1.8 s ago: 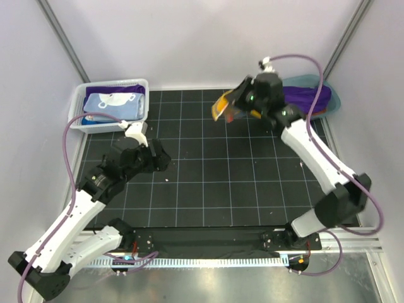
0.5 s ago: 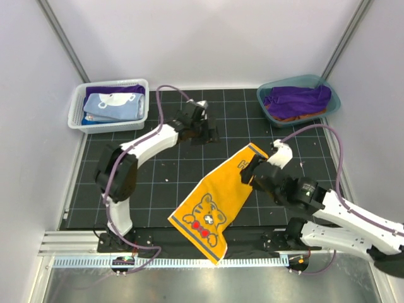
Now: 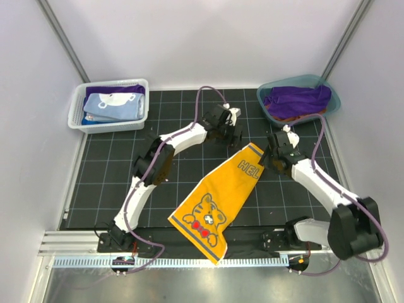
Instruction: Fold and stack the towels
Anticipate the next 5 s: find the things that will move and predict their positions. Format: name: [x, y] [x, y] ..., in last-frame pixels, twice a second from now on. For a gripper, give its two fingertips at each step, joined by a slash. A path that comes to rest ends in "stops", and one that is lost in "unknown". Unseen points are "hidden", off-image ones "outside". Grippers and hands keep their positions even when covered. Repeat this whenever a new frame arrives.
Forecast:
yellow and grey tiger towel: [217, 198] [217, 198] [217, 199] [214, 200] [209, 201] [205, 201] [201, 200] [197, 199] [196, 199] [196, 201] [199, 194]
robot's left gripper: [231, 146]/[242, 149] [235, 149]/[244, 153] [240, 153]/[240, 153] [217, 139]/[217, 139] [190, 155]/[190, 155] [169, 175]/[169, 175] [194, 126]/[194, 126] [159, 164]/[159, 164] [150, 189]/[150, 189] [152, 196]/[152, 196] [157, 179]/[157, 179]
robot's right gripper: [261, 163]/[270, 168] [258, 163]/[262, 166] [257, 161]/[261, 163] [240, 140]/[249, 142] [231, 152]/[240, 154] [215, 152]/[224, 154] [216, 148]/[225, 150] [221, 145]/[230, 148] [189, 151]/[198, 150] [173, 163]/[182, 159] [195, 155]/[195, 155]

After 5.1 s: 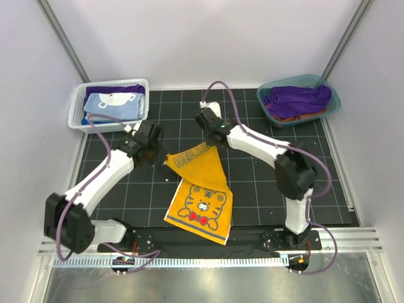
yellow and grey tiger towel: [201, 191] [202, 189] [203, 190] [204, 191] [204, 190] [204, 189] [204, 189] [204, 189] [204, 184] [203, 156] [203, 150]
robot's left gripper: [166, 159]/[166, 159] [176, 161]/[176, 161] [172, 167]/[179, 164] [169, 150]/[177, 147] [170, 154]/[179, 152] [171, 154]/[177, 151] [172, 153]/[175, 152] [175, 149]/[175, 149] [177, 132]/[177, 132] [173, 101]/[173, 101] [173, 97]/[173, 97]
robot's right gripper: [213, 141]/[213, 141] [225, 150]/[225, 150] [226, 155]/[233, 154] [224, 142]/[231, 142] [223, 144]/[229, 143] [221, 141]/[228, 141] [220, 140]/[227, 140] [221, 139]/[225, 139] [226, 138]/[226, 138] [233, 101]/[233, 101] [235, 99]/[235, 99]

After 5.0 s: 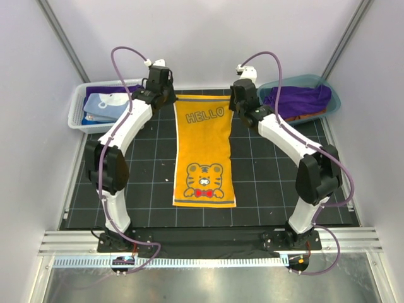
yellow and grey tiger towel: [203, 150] [218, 150] [235, 157] [243, 162] [244, 167] [246, 176] [247, 176] [247, 176] [247, 176] [247, 176] [246, 168]
robot's left gripper: [173, 97]/[173, 97] [177, 113]/[177, 113] [159, 117]/[159, 117] [196, 148]/[206, 150] [202, 146]/[212, 144] [222, 158]/[230, 157] [215, 171]/[225, 168] [223, 171]/[231, 168] [222, 175]/[229, 171] [225, 179]/[227, 177] [225, 161]/[225, 161]
robot's right gripper: [235, 99]/[235, 99] [256, 102]/[256, 102] [266, 112]/[266, 112] [244, 111]/[244, 111] [258, 135]/[258, 135] [279, 165]/[279, 165] [282, 166]/[282, 166] [281, 165]/[281, 165] [280, 165]/[280, 165] [280, 165]/[280, 165] [278, 149]/[278, 149]

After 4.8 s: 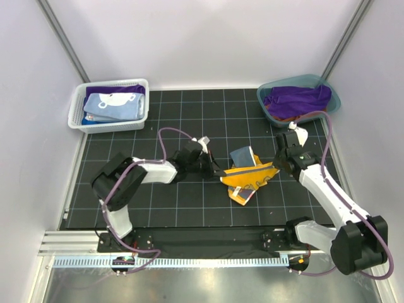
yellow and grey tiger towel: [246, 175] [247, 156] [244, 152] [230, 168] [218, 149] [215, 143] [216, 153] [217, 158] stops
robot's left gripper: [225, 175]/[225, 175] [222, 139]/[222, 139] [195, 129]/[195, 129] [192, 131]/[192, 131] [193, 96]/[193, 96] [189, 96]/[189, 96] [191, 127]/[191, 127] [193, 150]/[193, 150] [191, 146]/[191, 146] [193, 162]/[193, 162] [192, 162]/[192, 162]
robot's right gripper: [279, 164]/[279, 164] [279, 116]/[279, 116] [300, 104]/[300, 104] [273, 121]/[273, 121] [242, 100]/[242, 100] [238, 95]/[238, 95] [245, 124]/[245, 124] [246, 142]/[246, 142] [245, 148]/[245, 148] [248, 160]/[248, 160] [247, 160]/[247, 160]

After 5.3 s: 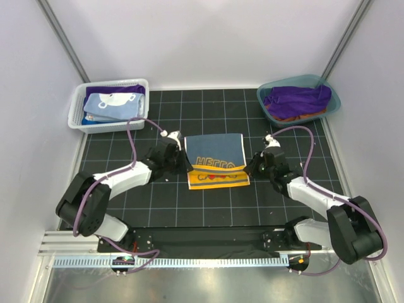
robot's left gripper: [188, 168]/[192, 168] [190, 163]/[196, 162] [194, 171]/[200, 170] [186, 177]/[194, 175] [186, 180]/[193, 178] [186, 181]/[193, 179] [187, 182]/[192, 181] stops
robot's right gripper: [245, 169]/[246, 169] [244, 159]/[251, 161] [244, 166]/[251, 168] [245, 178]/[251, 180] [245, 180]/[250, 181] [245, 181]/[250, 182] [246, 183]/[251, 184] [246, 182]/[253, 183] [245, 185]/[251, 185] [247, 183]/[248, 183] [246, 173]/[247, 173]

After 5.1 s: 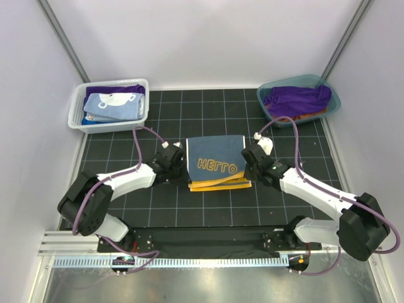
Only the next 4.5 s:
robot's left gripper: [188, 182]/[191, 182] [187, 183]/[192, 182] [188, 185]/[192, 184] [189, 186]/[192, 186] [191, 185]/[191, 185] [194, 181]/[194, 181] [193, 192]/[198, 191] [192, 159]/[197, 157] [193, 148]/[198, 147] [192, 140]/[197, 138]
robot's right gripper: [247, 173]/[248, 174] [248, 176]/[249, 176] [248, 177]/[249, 177] [248, 177]/[249, 177] [248, 176]/[249, 176] [250, 172]/[251, 173] [251, 182]/[257, 183] [240, 146]/[247, 148] [229, 137]/[232, 138] [237, 138]/[240, 139]

